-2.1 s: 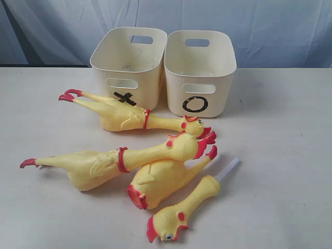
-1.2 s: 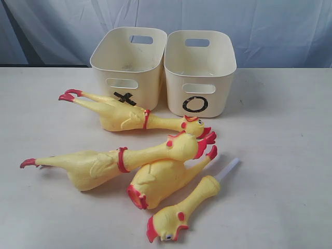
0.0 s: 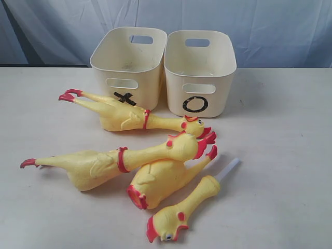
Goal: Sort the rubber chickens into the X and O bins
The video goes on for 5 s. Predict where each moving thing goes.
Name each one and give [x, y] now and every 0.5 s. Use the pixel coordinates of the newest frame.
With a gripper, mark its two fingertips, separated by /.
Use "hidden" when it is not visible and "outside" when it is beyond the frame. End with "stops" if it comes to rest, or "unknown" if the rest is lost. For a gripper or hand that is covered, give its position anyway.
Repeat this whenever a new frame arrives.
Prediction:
whole rubber chicken: [120, 161] [120, 161] [120, 161] [120, 161] [120, 161] [120, 161] [120, 161] [117, 160] [114, 159] [115, 156] [116, 155]
robot's right gripper: outside outside outside outside [278, 146]/[278, 147] [235, 148]/[240, 152] [215, 149]/[231, 162] [189, 149]/[209, 156] [173, 149]/[194, 154] [171, 138]/[192, 146] [171, 132]/[193, 140]

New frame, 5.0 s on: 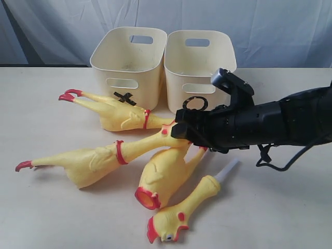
whole rubber chicken: [116, 155] [117, 154] [113, 150] [108, 147] [114, 134] [118, 141] [117, 102] [116, 63] [177, 13] [221, 10] [213, 40]
robot's right gripper: [171, 132]/[193, 140] [169, 134]/[184, 140] [167, 135]/[180, 140] [162, 115]/[172, 118] [163, 89]/[165, 90] [162, 103]/[163, 102] [164, 84]/[166, 83] [170, 15]/[172, 15] outside outside [244, 6]/[246, 6]

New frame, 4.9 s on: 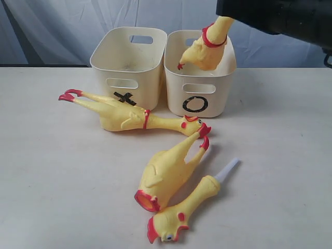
whole rubber chicken: [213, 39] [213, 45] [212, 53] [210, 59] [207, 61] [203, 72] [202, 75] stops
robot's right gripper: [245, 3]/[247, 3] [237, 14]/[238, 14] [233, 30]/[235, 30] [232, 32]/[234, 32] [227, 36]/[229, 36] [218, 38]/[238, 35] [218, 36]/[239, 34] outside [211, 2]/outside [271, 98]/[303, 75] outside

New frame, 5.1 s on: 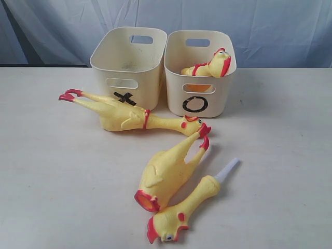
headless rubber chicken body: [168, 171] [168, 171] [168, 171] [168, 171] [168, 171] [168, 171] [168, 171] [168, 173] [168, 179] [164, 161] [135, 109]
robot's left gripper: outside outside outside [22, 92]/[51, 95] [82, 105]/[106, 110] [133, 130]/[155, 141] [159, 140]/[181, 154] [166, 147]/[188, 163] [168, 155]/[187, 170] [167, 143]/[186, 158] [138, 87]/[158, 107]

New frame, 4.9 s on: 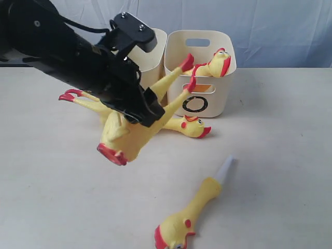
headless rubber chicken body: [138, 120] [117, 39] [122, 22] [116, 21] [121, 34] [123, 45] [123, 55] [125, 65] stops
robot's left gripper: [142, 94]/[162, 114] [108, 1]/[137, 16] outside outside/[124, 0] [111, 15]/[132, 25] [113, 25]/[134, 35] [112, 31]/[132, 40] [106, 35]/[131, 46] [99, 20]/[126, 31] [73, 18]/[73, 19] [101, 79]/[101, 79]

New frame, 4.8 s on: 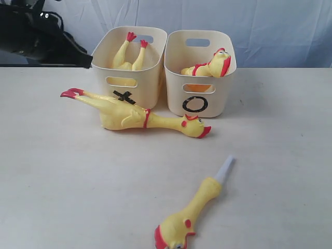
rubber chicken head with white tube: [191, 211] [191, 211] [191, 211] [191, 211] [190, 211] [190, 207] [196, 192] [203, 126] [158, 46] [123, 17] [115, 25]
robot's left gripper: [84, 53]/[84, 53] [146, 141]/[146, 141] [180, 187]/[191, 208] [185, 190]/[208, 214] [186, 198]/[207, 219] [191, 204]/[200, 213] [202, 192]/[210, 201] [212, 128]/[221, 137] [176, 22]/[186, 27] outside/[131, 1] [118, 18]/[125, 23]

